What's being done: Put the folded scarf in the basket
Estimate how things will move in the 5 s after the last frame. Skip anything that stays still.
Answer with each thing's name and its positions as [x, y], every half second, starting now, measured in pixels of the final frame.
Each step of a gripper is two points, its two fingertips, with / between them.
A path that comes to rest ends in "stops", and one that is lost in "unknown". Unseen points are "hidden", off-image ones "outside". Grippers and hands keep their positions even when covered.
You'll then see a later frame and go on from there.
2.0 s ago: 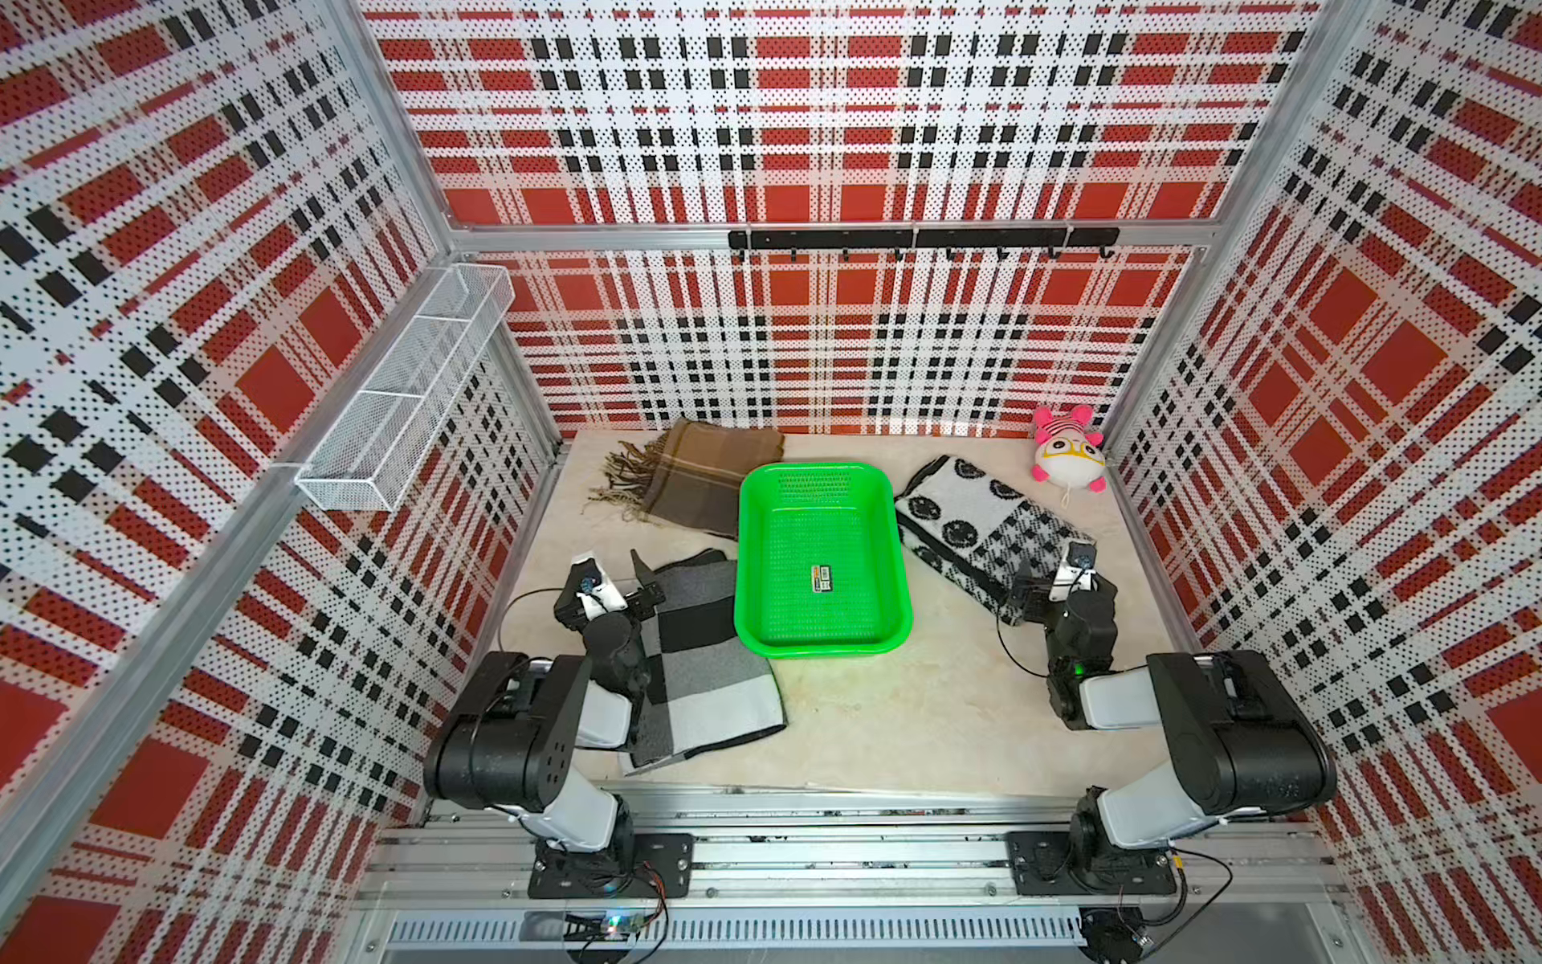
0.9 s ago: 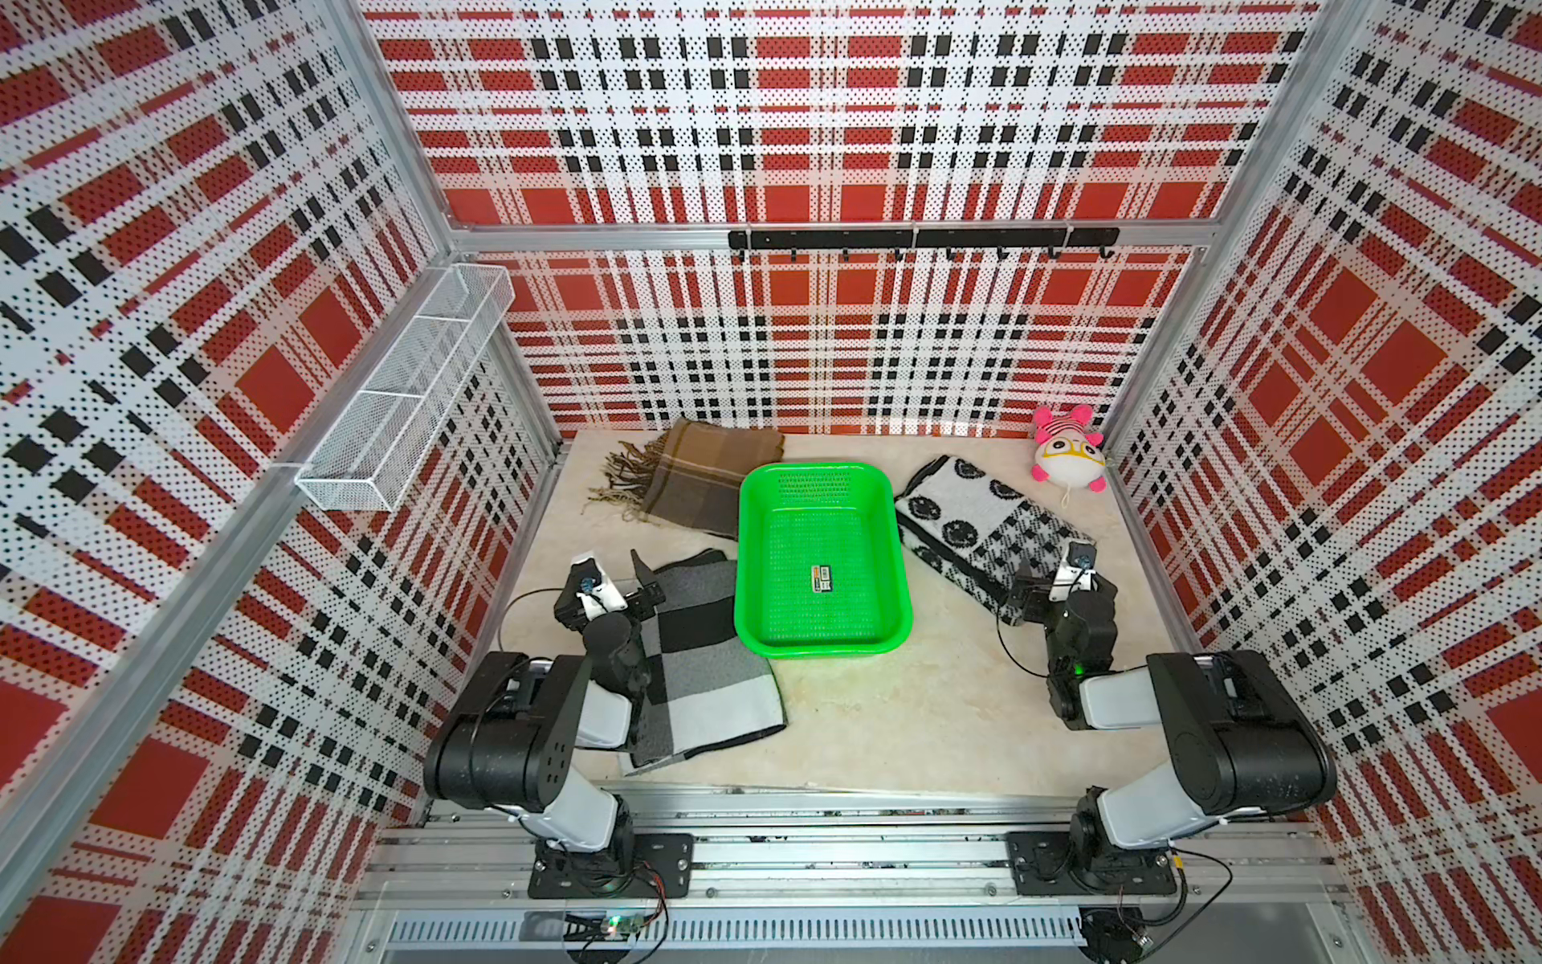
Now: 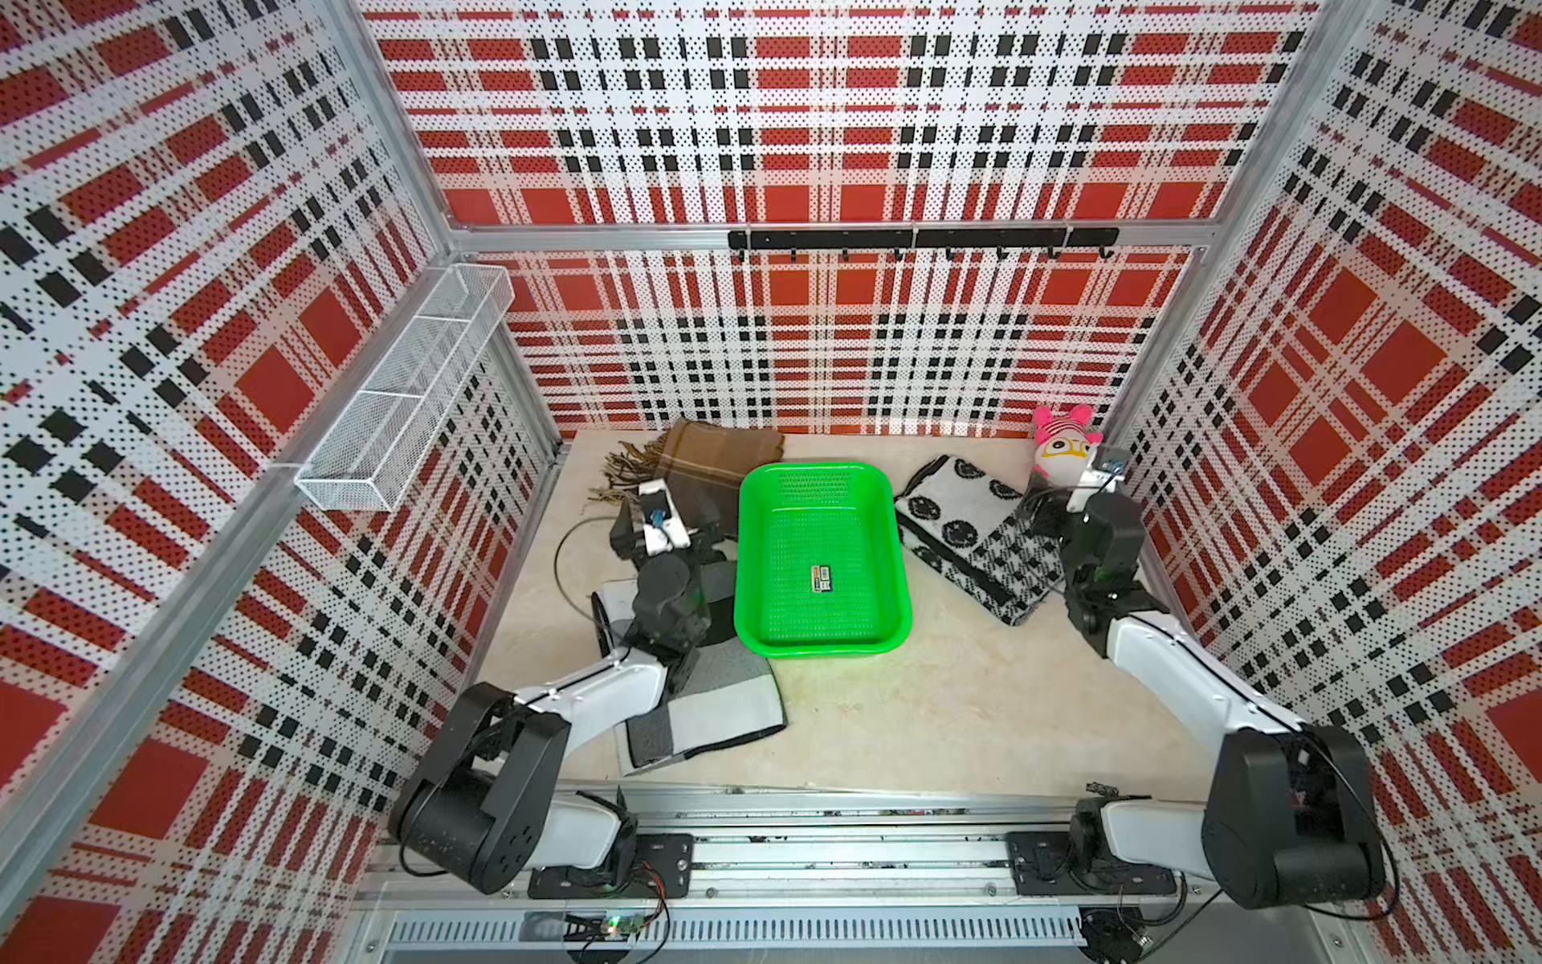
green plastic basket: [822, 557] [822, 557] [822, 557] [837, 557] [867, 557] [868, 555] [863, 554] [858, 550] stops
robot's left gripper: [628, 502]/[694, 486] [641, 484]/[687, 456] [720, 539]/[752, 527] [760, 571]/[787, 561] [808, 587]/[829, 578] [775, 538]/[808, 517] [726, 509]/[753, 491] [711, 596]/[730, 583] [696, 578]/[708, 565] [649, 557]/[665, 537] [640, 588]/[655, 570]
robot's right gripper: [1035, 473]/[1098, 487] [942, 501]/[991, 523] [870, 593]/[908, 605] [914, 579]/[951, 590] [942, 550]/[980, 560] [951, 557]/[996, 575] [907, 619]/[948, 650] [889, 608]/[925, 635] [881, 604]/[923, 621] [798, 599]/[839, 602] [685, 651]/[722, 639]

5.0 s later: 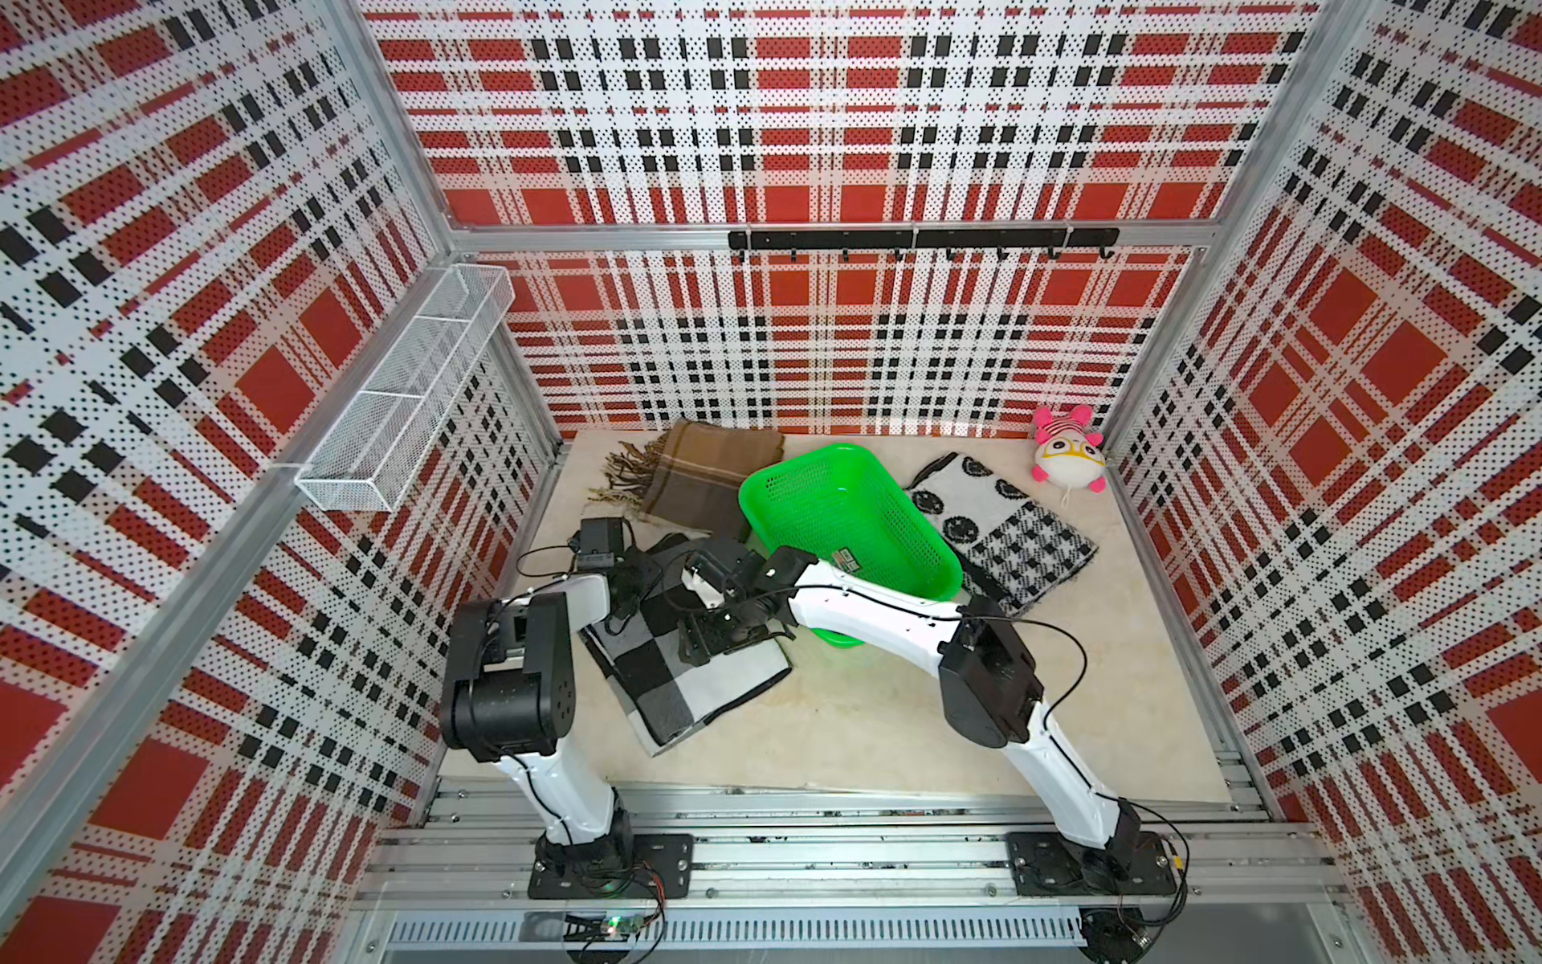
green plastic basket: [851, 542] [851, 542] [851, 542] [851, 542] [851, 543] [854, 549] [877, 582] [901, 604] [925, 619] [949, 643] [949, 643]
robot's left gripper: [639, 590]/[653, 571] [597, 627]/[608, 605] [596, 641]/[609, 614] [698, 542]/[725, 517] [701, 544]/[729, 519] [700, 543]/[729, 519] [707, 540]/[737, 518] [761, 515]/[794, 503] [817, 548]/[843, 545] [829, 594]/[852, 589] [734, 550]/[765, 530]
robot's right gripper: [683, 655]/[720, 642] [681, 647]/[715, 638] [678, 625]/[714, 618] [825, 574]/[865, 590] [855, 618]/[889, 647] [900, 622]/[915, 637] [960, 625]/[965, 630] [1014, 666]/[1024, 672] [1033, 656]/[1077, 682] [1050, 615]/[1093, 643] [1005, 568]/[1054, 590]

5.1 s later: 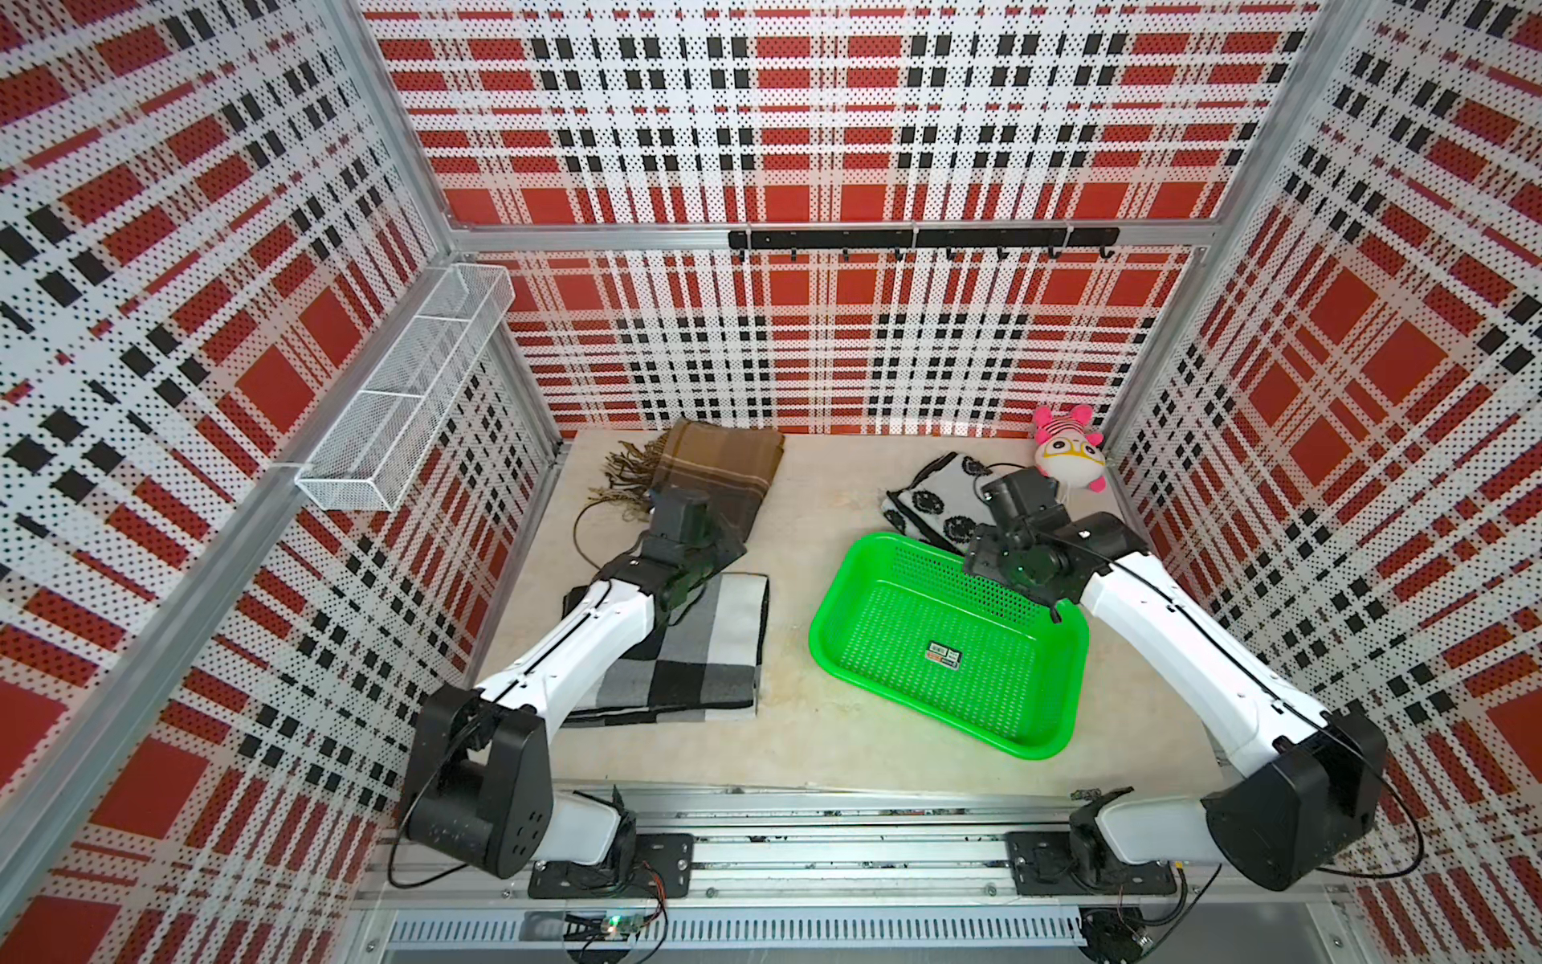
black and grey checkered scarf: [665, 646] [678, 631] [697, 610] [699, 610] [697, 611] [680, 622] [677, 624] [677, 624] [693, 615] [708, 607] [708, 607]
robot's left gripper: [714, 554]/[741, 534] [680, 633]/[700, 613] [716, 596]/[731, 572] [662, 577]/[686, 551] [674, 588]/[693, 564] [638, 599]/[663, 561] [560, 649]/[589, 601] [537, 666]/[567, 617] [567, 658]/[600, 614] [596, 645]/[630, 603] [618, 643]/[648, 609]
robot's right gripper: [975, 557]/[1025, 575] [767, 555]/[812, 557] [749, 557]/[790, 562] [758, 557]/[798, 562] [755, 560]/[796, 565] [741, 575]/[784, 576] [733, 596]/[776, 594] [733, 595]/[750, 595] [769, 576]/[771, 576] stops

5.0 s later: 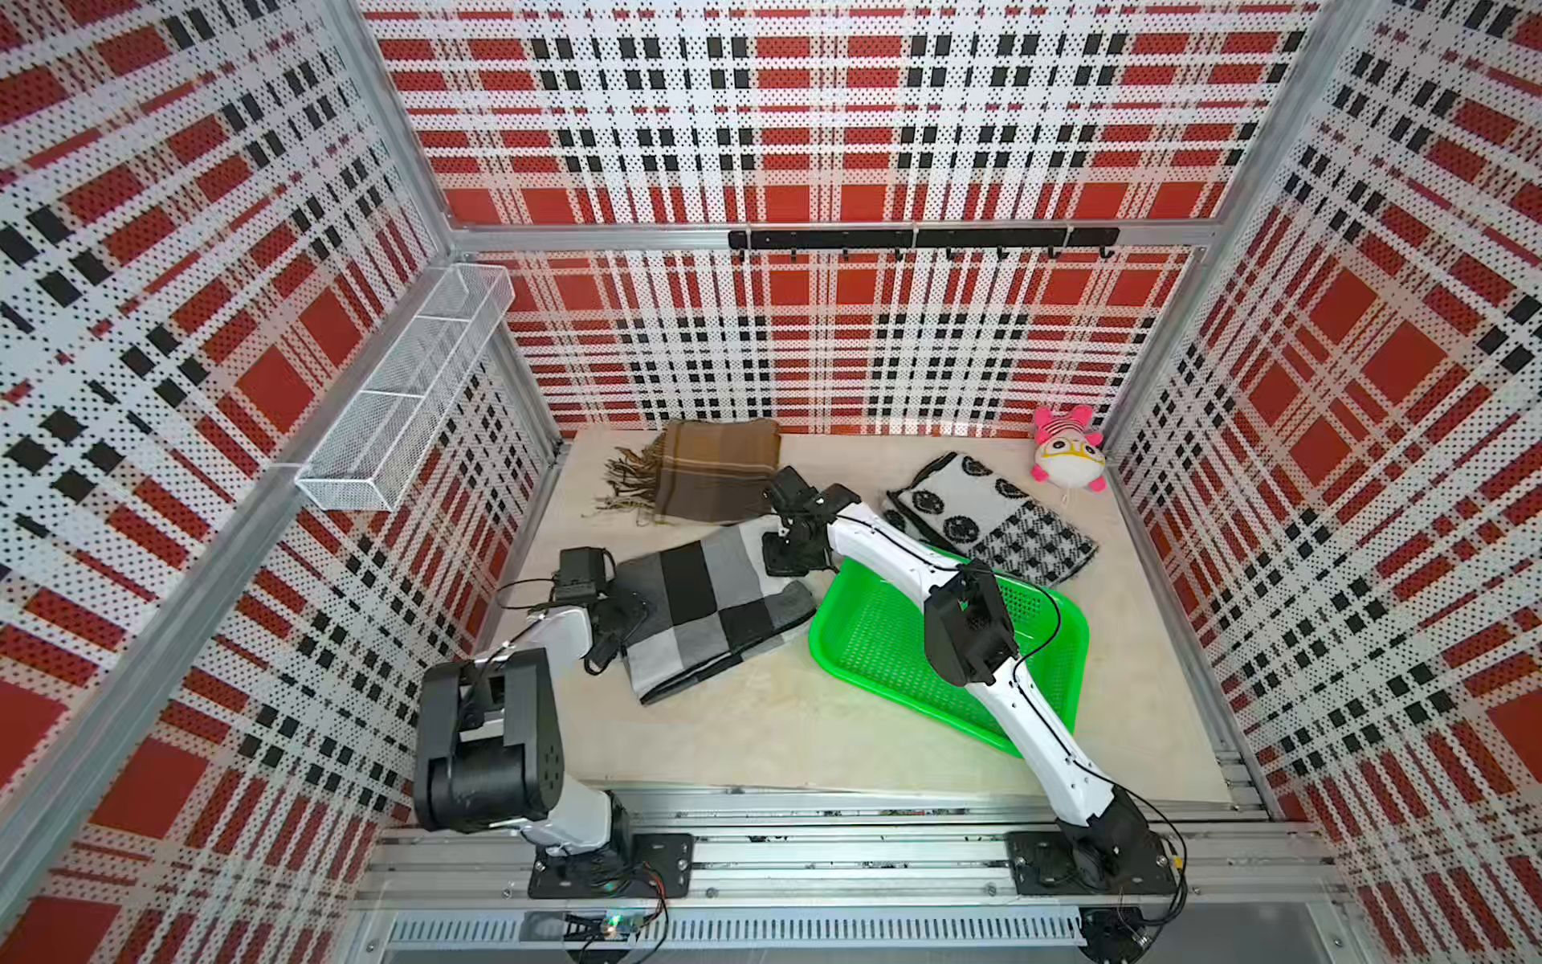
black and grey checkered scarf: [708, 607] [705, 608] [694, 610] [716, 592] [791, 578] [908, 626] [937, 639] [935, 648] stops
robot's left gripper: [618, 643]/[648, 610] [644, 624]/[646, 622] [635, 598]/[638, 594] [653, 561]/[657, 558] [765, 523]/[769, 520] [883, 566]/[888, 564] [896, 587]/[901, 586] [880, 609]/[885, 608] [870, 615]/[875, 614] [857, 615]/[876, 612] [878, 563]/[902, 558]
robot's right gripper: [773, 573]/[776, 573] [767, 577]/[770, 577] [736, 582]/[739, 582] [747, 571]/[751, 571] [833, 576]/[837, 577] [976, 631]/[980, 632] [1010, 654]/[1014, 655] [1008, 666]/[1012, 667] [1016, 669]/[1020, 670] [1021, 672]/[1029, 674] [1016, 628]/[1048, 641]

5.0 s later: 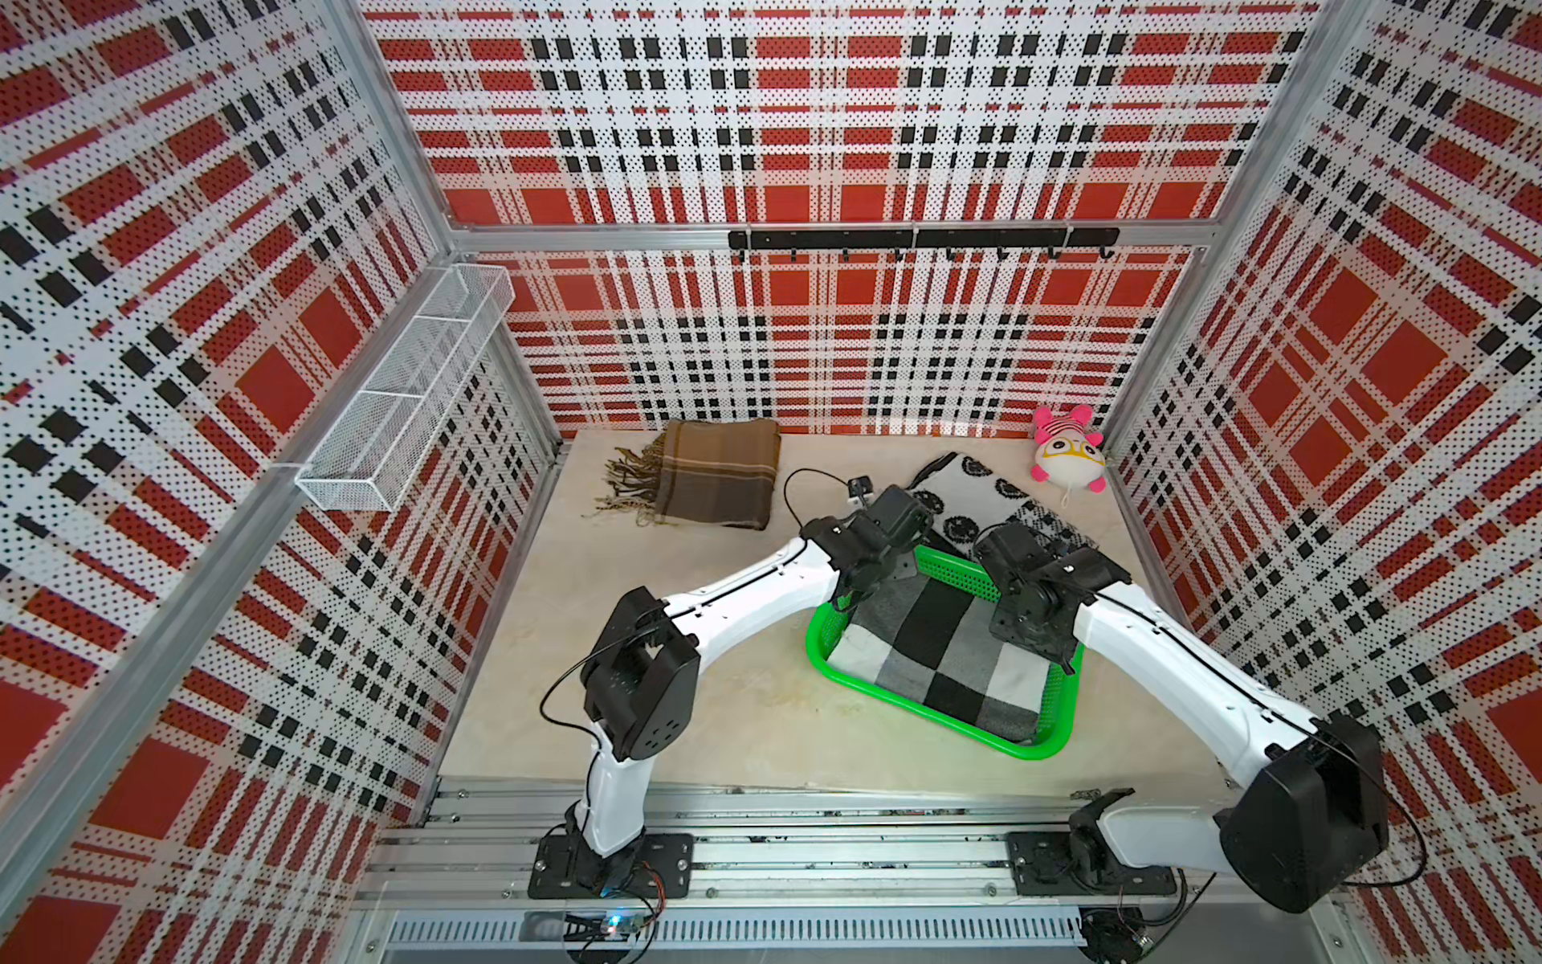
brown fringed scarf: [703, 472] [703, 472] [703, 472] [703, 472] [703, 472] [703, 472] [698, 509] [692, 547] [690, 579] stops
robot's left gripper: [878, 563]/[902, 558] [880, 620]/[896, 618] [854, 580]/[877, 572] [687, 481]/[711, 459] [630, 502]/[649, 478] [635, 498]/[639, 491] [629, 533]/[630, 533] [668, 606]/[669, 605] [724, 646]/[740, 617] [655, 552]/[673, 528] [648, 567]/[664, 554]
robot's right gripper: [1016, 628]/[1048, 641] [981, 668]/[1003, 677] [958, 630]/[987, 640] [942, 583]/[977, 598] [937, 587]/[971, 602] [933, 594]/[967, 609] [906, 585]/[939, 597] [819, 563]/[851, 570] [758, 561]/[792, 565] [733, 551]/[768, 558] [728, 555]/[766, 563]

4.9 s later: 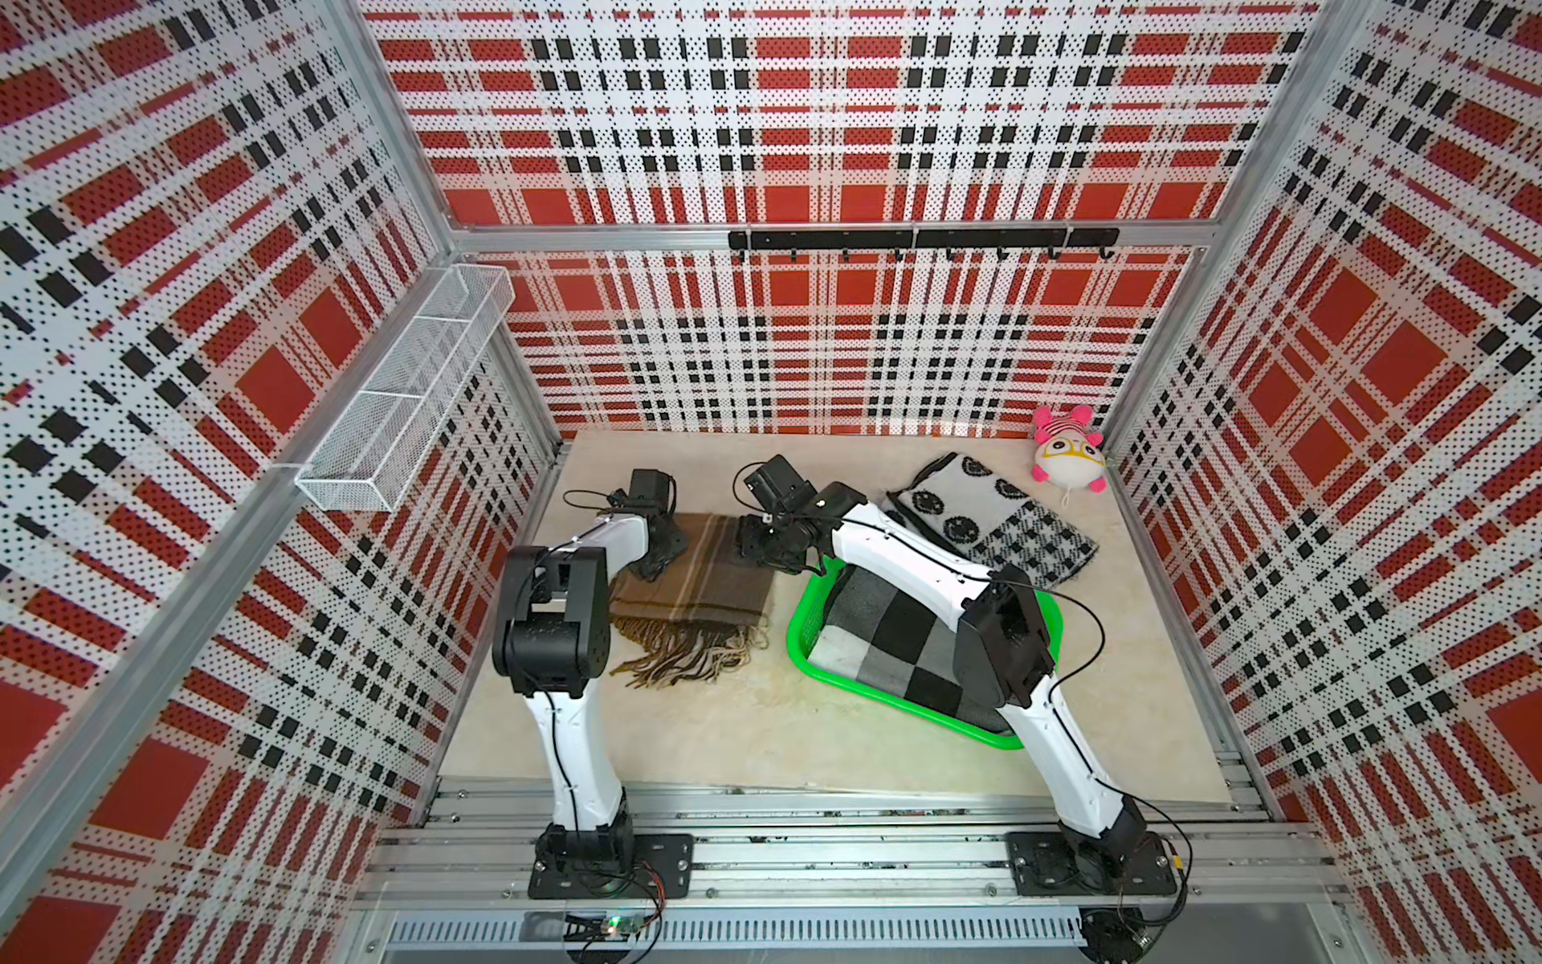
brown fringed scarf: [694, 586] [694, 613] [694, 615] [696, 615] [701, 615] [699, 610] [687, 593] [706, 537] [858, 511] [960, 570] [946, 625]
robot's left gripper: [652, 562]/[669, 549] [635, 610]/[652, 587] [586, 628]/[615, 592] [613, 622]/[634, 595] [645, 609]/[646, 607] [633, 602]/[635, 599] [627, 568]/[629, 565] [666, 498]/[668, 495] [821, 461]/[824, 458] [938, 510]/[941, 508] [908, 577]/[911, 576]
robot's right gripper: [730, 553]/[766, 561] [721, 557]/[765, 564] [719, 567]/[763, 572] [712, 575]/[750, 579] [728, 582]/[730, 582] [727, 574]/[730, 575] [724, 557]/[727, 557] [753, 522]/[756, 523] [896, 494]/[899, 496] [1002, 546]/[1006, 548] [983, 620]/[987, 621]

